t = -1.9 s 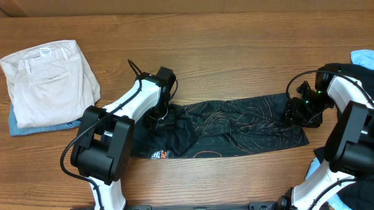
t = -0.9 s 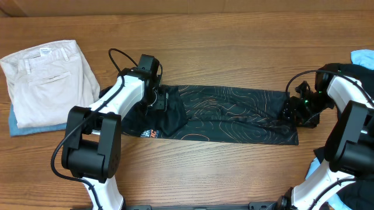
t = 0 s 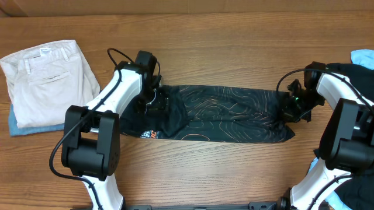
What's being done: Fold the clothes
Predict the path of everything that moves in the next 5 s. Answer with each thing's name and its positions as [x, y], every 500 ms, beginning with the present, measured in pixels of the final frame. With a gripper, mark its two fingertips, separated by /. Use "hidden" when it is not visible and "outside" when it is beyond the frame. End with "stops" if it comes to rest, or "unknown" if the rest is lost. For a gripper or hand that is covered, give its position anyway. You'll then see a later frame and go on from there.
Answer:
black patterned jersey: [196, 114] [200, 112] [188, 113] [185, 113] [183, 113] stops
robot's left gripper: [149, 112]/[169, 110] [145, 110]/[170, 108] [145, 110]/[170, 108] [145, 111]/[170, 109] [145, 111]/[170, 109] [145, 111]/[170, 109] [145, 111]/[170, 110] [145, 111]/[170, 110] [145, 112]/[170, 110] [145, 113]/[170, 111] [139, 113]/[165, 110]
robot's right gripper: [280, 120]/[280, 120] [284, 107]/[284, 107] [235, 107]/[235, 107] [207, 110]/[209, 110] [199, 111]/[205, 110] [194, 111]/[200, 109] [213, 101]/[222, 99] [208, 118]/[216, 115] [189, 124]/[196, 121] [189, 126]/[196, 124] [225, 92]/[236, 91]

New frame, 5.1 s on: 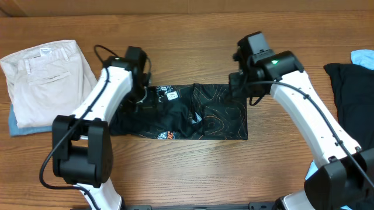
black patterned jersey: [180, 113] [180, 113] [180, 113] [180, 113] [180, 113] [180, 113] [174, 113] [164, 112] [164, 112] [172, 113] [175, 113]
robot's left gripper: [134, 112]/[161, 109] [113, 115]/[139, 106] [111, 117]/[137, 108] [107, 117]/[133, 108] [108, 113]/[133, 107] [118, 113]/[138, 108] [129, 113]/[129, 113] [107, 94]/[107, 94] [141, 100]/[141, 100] [168, 103]/[168, 103] [170, 103]/[171, 103]
robot's right gripper: [232, 93]/[243, 92] [211, 120]/[220, 119] [196, 135]/[204, 133] [209, 116]/[217, 114] [214, 114]/[223, 113] [214, 114]/[223, 113] [220, 110]/[231, 109] [237, 99]/[248, 99] [237, 107]/[248, 107] [235, 109]/[245, 108] [235, 111]/[245, 110]

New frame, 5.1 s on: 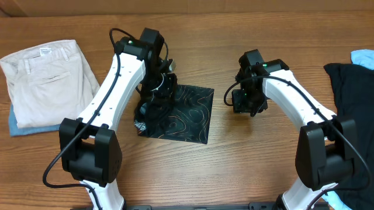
black patterned jersey: [175, 113] [177, 114] [181, 114] [184, 114] [186, 114] [186, 114] [186, 114] [186, 114] [191, 114] [197, 114] [198, 115]
robot's left gripper: [172, 101]/[172, 101] [180, 98]/[180, 98] [196, 101]/[197, 101] [199, 97]/[201, 97] [202, 99]/[214, 100] [144, 82]/[157, 80] [138, 85]/[151, 83] [147, 92]/[160, 91] [149, 92]/[162, 91] [157, 95]/[170, 95] [169, 106]/[181, 108]
robot's right gripper: [235, 112]/[245, 112] [235, 112]/[245, 112] [235, 113]/[245, 112] [234, 113]/[245, 113] [234, 113]/[245, 113] [215, 107]/[225, 106] [182, 119]/[191, 116] [177, 125]/[186, 122] [181, 123]/[181, 122] [219, 122]/[219, 122] [221, 124]/[222, 124]

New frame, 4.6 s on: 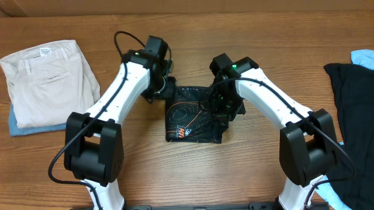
black patterned jersey: [198, 114] [199, 115] [199, 115] [199, 116] [200, 116] [198, 119] [196, 121] [196, 121] [194, 123] [183, 129] [183, 130]
robot's left gripper: [161, 96]/[173, 97] [169, 108]/[182, 110] [168, 114]/[182, 116] [169, 114]/[182, 116] [168, 117]/[181, 118] [165, 123]/[177, 124] [159, 112]/[177, 111] [149, 90]/[166, 89] [145, 113]/[159, 113] [141, 142]/[150, 141] [145, 141]/[153, 140]
robot's right gripper: [219, 121]/[219, 121] [223, 123]/[224, 123] [224, 121]/[226, 121] [210, 106]/[215, 104] [231, 104]/[235, 103] [235, 104]/[240, 104] [221, 117]/[226, 116] [211, 126]/[217, 125] [216, 143]/[222, 142] [220, 125]/[228, 125] [225, 119]/[233, 118]

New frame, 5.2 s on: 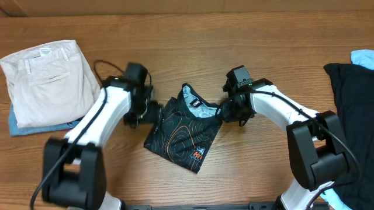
black patterned jersey: [183, 130] [183, 130] [183, 130] [182, 123] [142, 86] [104, 82] [88, 78] [70, 77] [58, 76] [53, 77] [51, 78]
robot's left gripper: [141, 120]/[162, 119] [163, 100]/[180, 99] [176, 106]/[184, 105] [178, 102]/[178, 102] [134, 65]/[134, 65] [93, 64]/[93, 64] [66, 60]/[66, 60] [36, 56]/[37, 56] [18, 68]/[19, 68] [5, 86]/[17, 78] outside/[14, 58]
robot's right gripper: [225, 119]/[233, 118] [226, 120]/[234, 119] [226, 120]/[234, 119] [226, 121]/[234, 120] [227, 122]/[235, 121] [228, 123]/[236, 122] [228, 123]/[236, 122] [228, 124]/[237, 123] [228, 125]/[238, 124] stops

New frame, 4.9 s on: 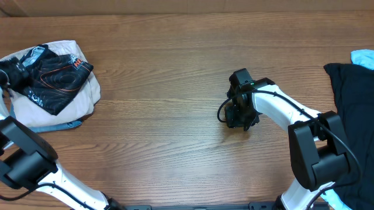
robot's left gripper: outside/[22, 68] outside/[28, 23] [106, 33]/[137, 36] [105, 77]/[137, 77] [103, 96]/[136, 95] [77, 122]/[117, 124] [69, 155]/[110, 154] [70, 160]/[111, 159] stops
robot's right gripper: [229, 127]/[239, 126] [220, 125]/[242, 123] [210, 79]/[235, 76] [223, 63]/[252, 62] [245, 66]/[279, 67] [268, 107]/[302, 109] [275, 127]/[309, 132] [275, 129]/[309, 134] [293, 126]/[327, 137] [278, 124]/[311, 125] [265, 119]/[297, 116]

